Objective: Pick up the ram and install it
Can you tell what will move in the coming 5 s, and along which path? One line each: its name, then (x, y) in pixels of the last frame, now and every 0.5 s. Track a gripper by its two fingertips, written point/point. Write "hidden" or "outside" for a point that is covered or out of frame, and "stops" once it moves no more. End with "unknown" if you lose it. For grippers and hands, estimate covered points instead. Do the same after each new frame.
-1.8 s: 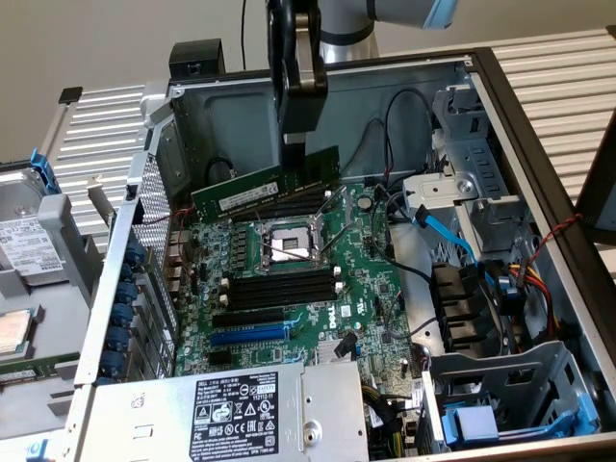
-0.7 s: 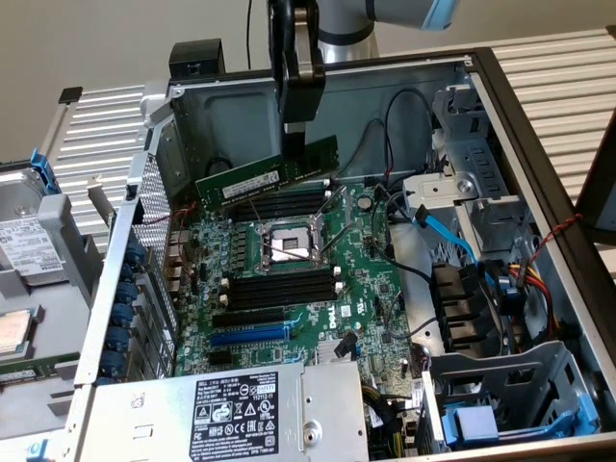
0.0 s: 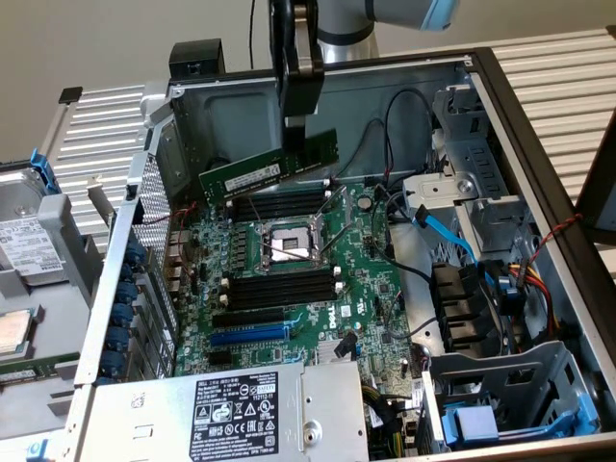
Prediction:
green RAM stick: (270, 167) (272, 162) (272, 157) (273, 153) (274, 150) (275, 147) (275, 146) (275, 146) (275, 146) (276, 155) (277, 165)
black two-finger gripper: (295, 152)/(294, 147) (295, 147)/(294, 142) (295, 142)/(294, 138) (295, 139)/(295, 134) (295, 135)/(295, 130) (295, 132)/(295, 128) (295, 132)/(295, 127) (295, 132)/(295, 127) (295, 132)/(295, 127) (296, 141)/(295, 136) (297, 152)/(296, 147)

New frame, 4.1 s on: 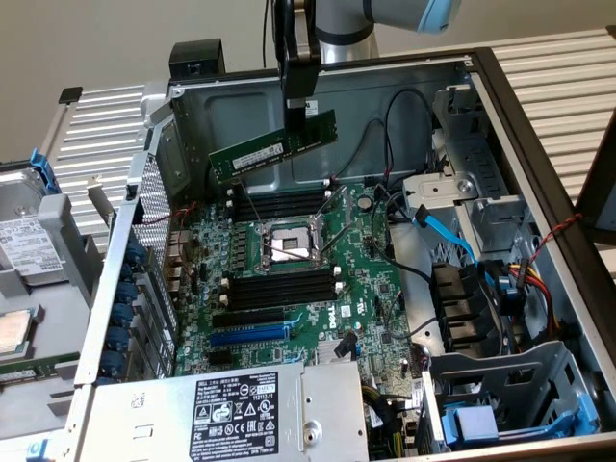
green RAM stick: (275, 146) (276, 157) (277, 167) (278, 177) (279, 187) (280, 198) (281, 208) (282, 217) (283, 227) (283, 235) (284, 243)
black two-finger gripper: (295, 132)/(295, 127) (296, 143)/(295, 138) (297, 155)/(296, 149) (297, 166)/(296, 161) (298, 177)/(297, 172) (299, 188)/(298, 182) (300, 199)/(299, 193) (300, 209)/(299, 203) (301, 218)/(300, 213) (302, 227)/(301, 222) (302, 235)/(301, 230)

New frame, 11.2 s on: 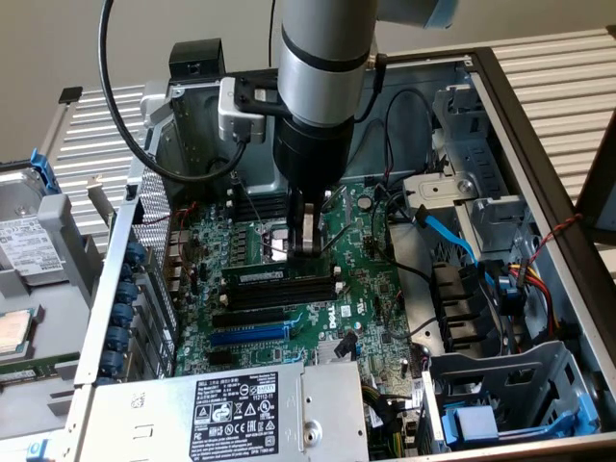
black two-finger gripper: (303, 269)/(302, 264) (306, 269)/(305, 264) (309, 269)/(308, 264) (312, 269)/(311, 264) (314, 270)/(313, 265) (315, 272)/(314, 267) stops

